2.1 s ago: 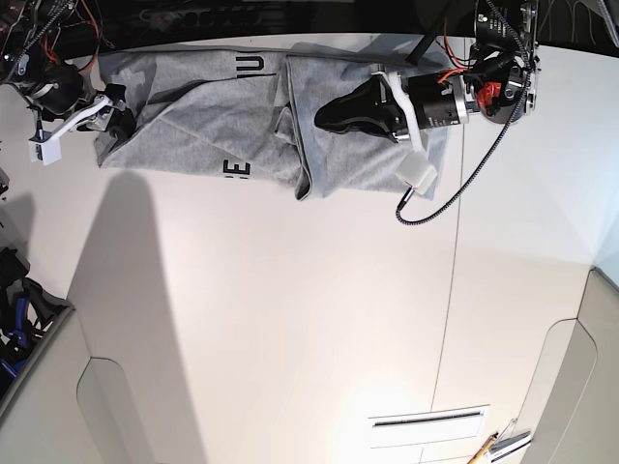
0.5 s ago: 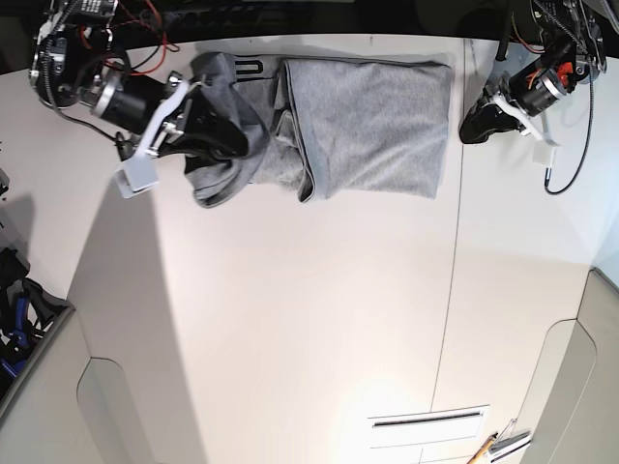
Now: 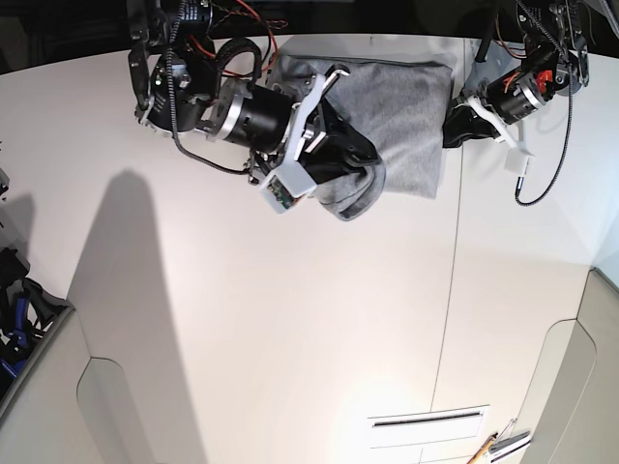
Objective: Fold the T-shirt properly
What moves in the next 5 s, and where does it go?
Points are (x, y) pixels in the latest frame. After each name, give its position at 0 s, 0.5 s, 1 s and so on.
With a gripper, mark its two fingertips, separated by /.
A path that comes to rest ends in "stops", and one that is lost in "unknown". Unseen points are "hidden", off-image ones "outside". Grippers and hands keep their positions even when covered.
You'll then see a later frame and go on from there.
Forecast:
robot's left gripper: (420, 124)/(419, 124) (420, 124)/(419, 124) (420, 124)/(419, 124) (420, 124)/(419, 124) (466, 142)/(460, 140) (435, 149)/(423, 142) (384, 135)/(372, 123) (379, 121)/(365, 108) (379, 125)/(365, 112) (396, 144)/(382, 129) (364, 113)/(350, 94)
robot's right gripper: (361, 163)/(359, 165) (395, 147)/(393, 149) (418, 178)/(416, 180) (440, 174)/(418, 194) (296, 224)/(272, 236) (244, 191)/(244, 192) (255, 186)/(255, 186) stops

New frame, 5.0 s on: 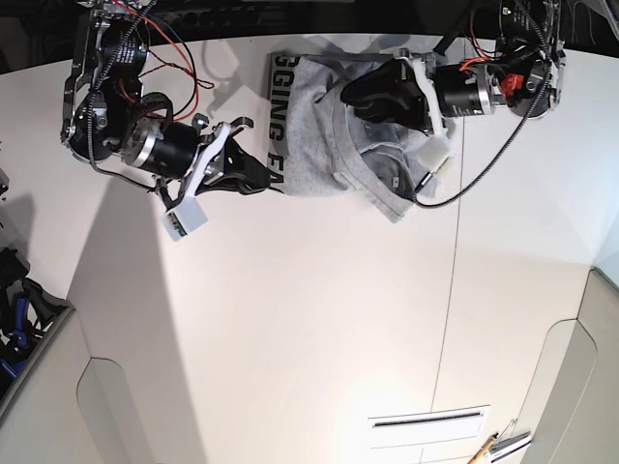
robot's left gripper: (360, 111)/(346, 91) (376, 121)/(360, 103) (398, 149)/(379, 132) (391, 156)/(374, 139) (382, 148)/(364, 131) (377, 127)/(376, 125) (400, 122)/(398, 120) (436, 105)/(435, 104) (454, 99)/(442, 88) (462, 132)/(460, 129) (504, 150)/(503, 150)
robot's right gripper: (257, 187)/(256, 188) (257, 187)/(256, 188) (257, 187)/(256, 187) (257, 187)/(256, 187) (256, 187)/(256, 187) (255, 187)/(254, 187) (255, 187)/(254, 187) (255, 187)/(254, 187) (255, 187)/(254, 187) (273, 186)/(273, 186) (372, 126)/(371, 126)

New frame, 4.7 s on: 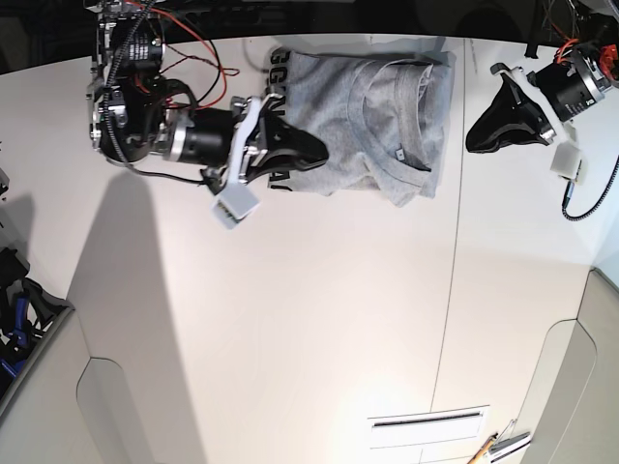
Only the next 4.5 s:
grey T-shirt with black lettering: (359, 124) (359, 124) (359, 124) (368, 149) (193, 192) (115, 204) (96, 189) (88, 182) stops
robot's left gripper: (467, 141)/(466, 140) (539, 149)/(538, 148) (544, 148)/(543, 148) (543, 149)/(542, 149) (540, 151)/(538, 151) (539, 151)/(538, 151) (539, 153)/(538, 153) (531, 158)/(530, 158) (583, 28)/(582, 28) outside
robot's right gripper: (313, 163)/(313, 163) (382, 143)/(382, 143) (351, 120)/(351, 121) (332, 140)/(332, 140) (153, 195)/(153, 194) (103, 177)/(102, 177) (69, 212)/(69, 211) (51, 251)/(51, 250) (48, 41)/(47, 41) outside

